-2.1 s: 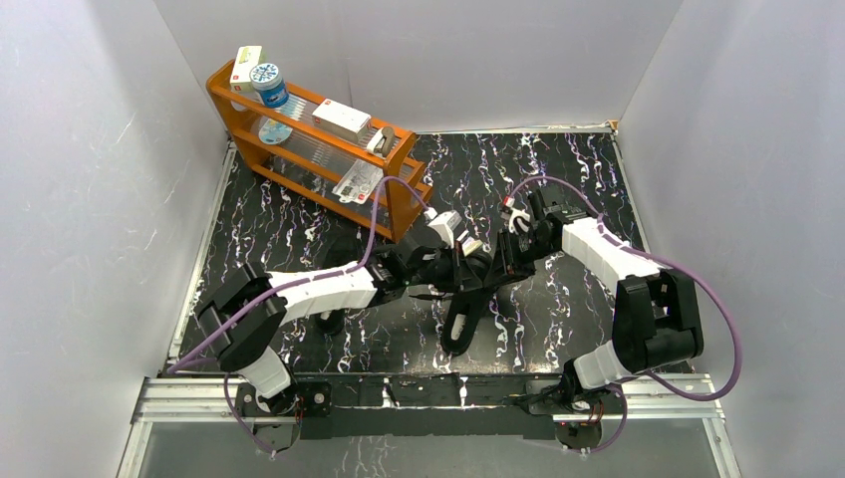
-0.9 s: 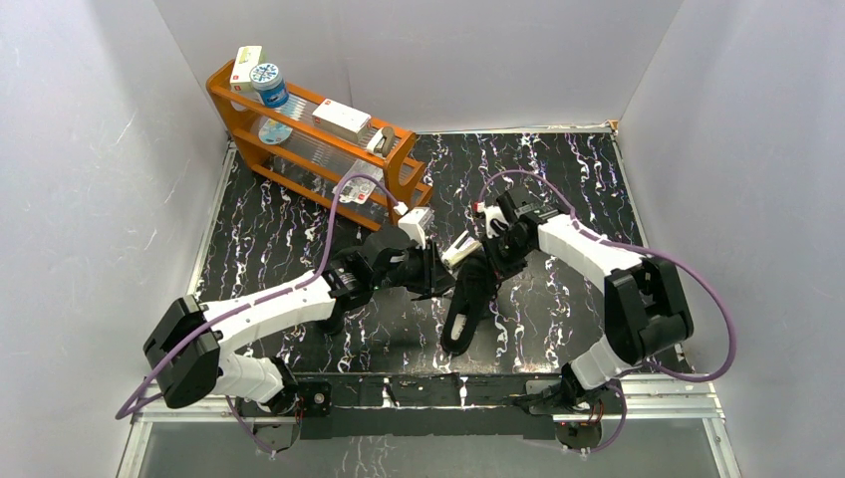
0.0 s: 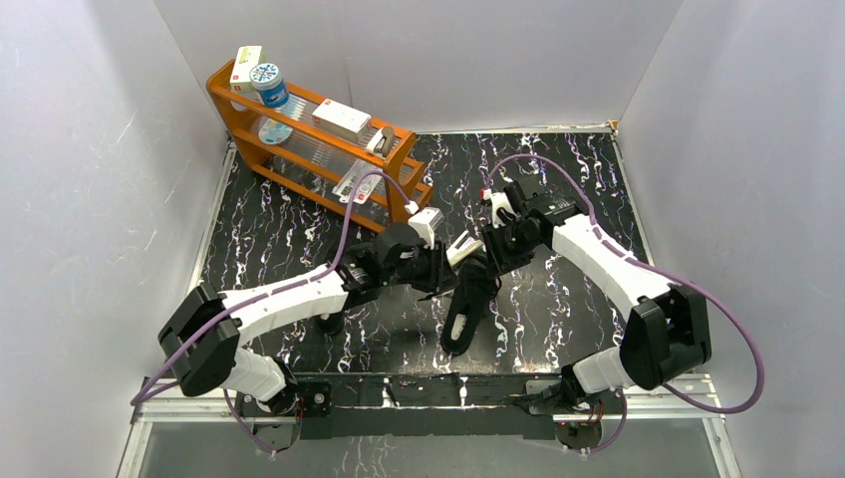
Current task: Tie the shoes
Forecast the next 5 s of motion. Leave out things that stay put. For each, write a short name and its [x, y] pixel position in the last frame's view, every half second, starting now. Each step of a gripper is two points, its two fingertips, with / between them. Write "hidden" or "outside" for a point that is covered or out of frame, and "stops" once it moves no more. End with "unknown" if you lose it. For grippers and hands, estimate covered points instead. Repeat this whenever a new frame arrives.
robot's left gripper: [451, 277]/[457, 279] [440, 278]/[446, 280] [436, 283]/[443, 285] [428, 292]/[437, 296] [434, 286]/[445, 295] [451, 285]/[452, 286] [435, 293]/[435, 293] [431, 293]/[431, 293] [429, 291]/[429, 291] [427, 294]/[427, 294] [423, 297]/[423, 297]
robot's right gripper: [488, 276]/[498, 272] [478, 287]/[487, 284] [479, 285]/[490, 281] [484, 286]/[484, 286] [476, 284]/[476, 284] [472, 289]/[472, 289] [475, 289]/[475, 289] [480, 316]/[480, 316] [500, 330]/[500, 330] [467, 340]/[481, 344] [479, 313]/[496, 317]

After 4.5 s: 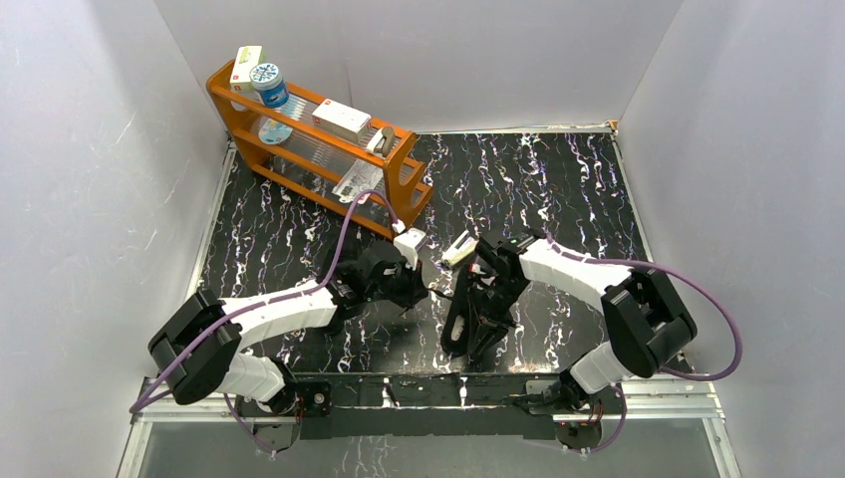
black lace-up shoe: [469, 304] [471, 307] [473, 310] [479, 315] [499, 321] [503, 324] [501, 325] [498, 329] stops
robot's left gripper: [427, 293]/[427, 293] [424, 295]/[424, 295] [423, 299]/[423, 299] [412, 293]/[412, 293] [407, 291]/[407, 291] [406, 293]/[406, 293] [392, 297]/[392, 297] [377, 301]/[377, 301] [386, 312]/[386, 312] [379, 303]/[400, 310] [405, 298]/[422, 307]
robot's right gripper: [469, 352]/[474, 354] [484, 309]/[502, 314] [477, 315]/[485, 316] [505, 331]/[505, 331] [472, 286]/[472, 286] [519, 262]/[519, 262] [619, 283]/[619, 283] [653, 294]/[653, 294] [608, 294]/[608, 294] [534, 292]/[571, 308] [494, 303]/[519, 323]

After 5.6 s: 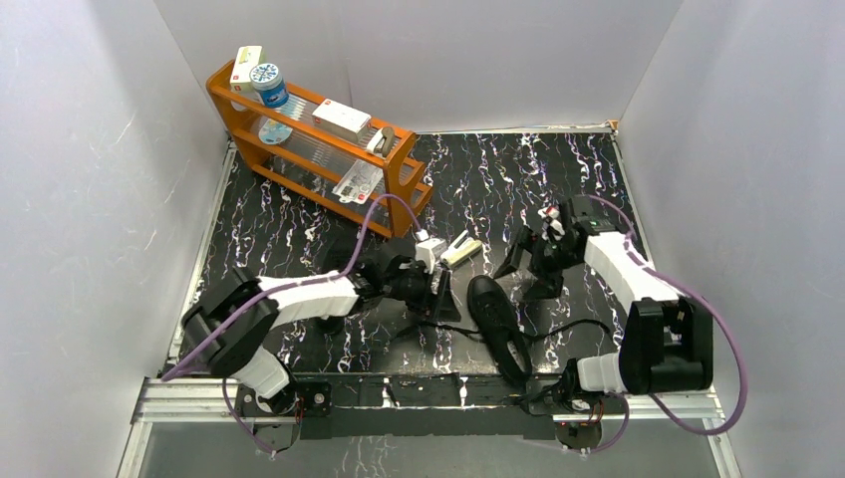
black lace-up shoe: [499, 329] [493, 326] [462, 308] stops
robot's left gripper: [445, 311]/[460, 318] [464, 306]/[475, 308] [436, 283]/[452, 288] [437, 319]/[449, 324] [430, 307]/[448, 319] [428, 300]/[438, 313] [440, 303]/[442, 307] [421, 309]/[421, 309] [435, 291]/[435, 291] [445, 291]/[445, 291] [440, 300]/[440, 300]
robot's right gripper: [494, 276]/[522, 295] [484, 303]/[507, 318] [467, 264]/[495, 281] [502, 319]/[530, 343] [508, 319]/[524, 341] [531, 322]/[531, 322] [541, 304]/[541, 304] [590, 309]/[590, 309] [565, 273]/[565, 273] [458, 236]/[458, 236] [402, 282]/[402, 282]

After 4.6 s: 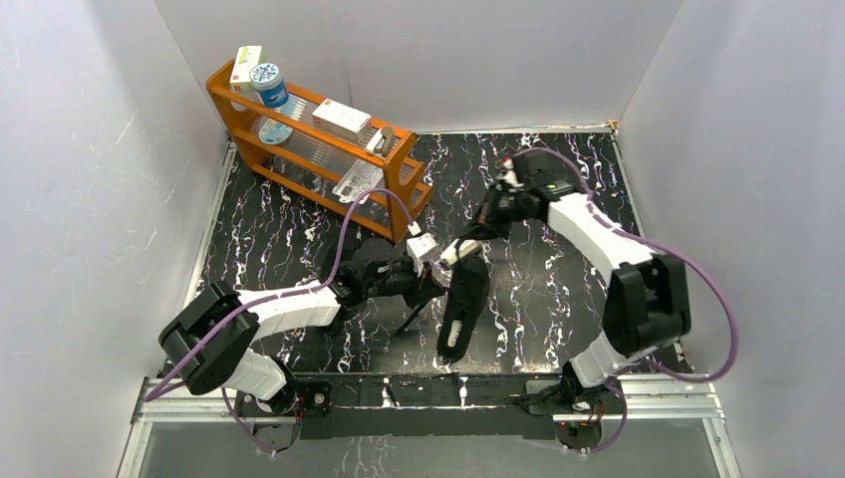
robot's right gripper: [460, 236]/[460, 236] [402, 282]/[402, 282] [406, 268]/[429, 281] [436, 296]/[460, 284] [395, 356]/[405, 330] [393, 335]/[399, 318] [398, 325]/[401, 308] [395, 315]/[397, 306] [399, 324]/[399, 324] [397, 330]/[397, 330] [436, 283]/[436, 283]

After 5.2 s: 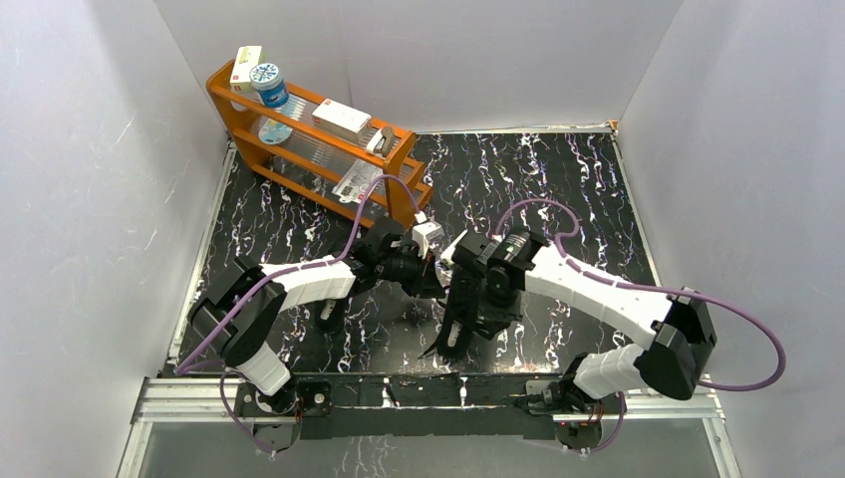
robot's right gripper: [493, 331]/[493, 331] [505, 320]/[505, 320] [495, 335]/[499, 335] [490, 312]/[513, 308] [470, 293]/[485, 280] [461, 302]/[471, 292] [459, 323]/[471, 316] [452, 326]/[460, 321] [463, 317]/[463, 317] [471, 316]/[471, 316] [452, 324]/[461, 319]

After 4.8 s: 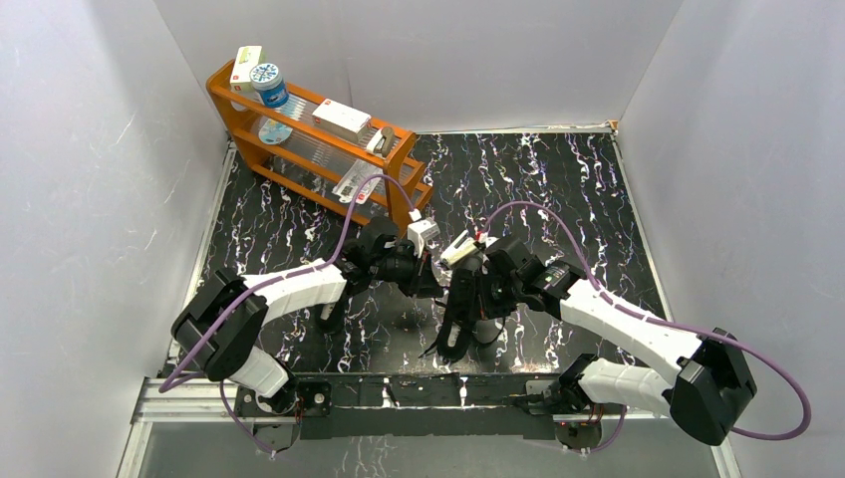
robot's left gripper: [443, 293]/[443, 293] [443, 294]/[443, 294] [443, 294]/[443, 294] [443, 294]/[443, 294] [442, 295]/[442, 295] [436, 306]/[436, 306] [431, 322]/[431, 322] [423, 324]/[425, 326] [413, 297]/[425, 308] [444, 286]/[449, 290] [464, 295]/[468, 299]
robot's right gripper: [471, 316]/[471, 316] [451, 325]/[461, 320] [454, 324]/[464, 318] [454, 326]/[463, 321] [471, 325]/[471, 325] stops

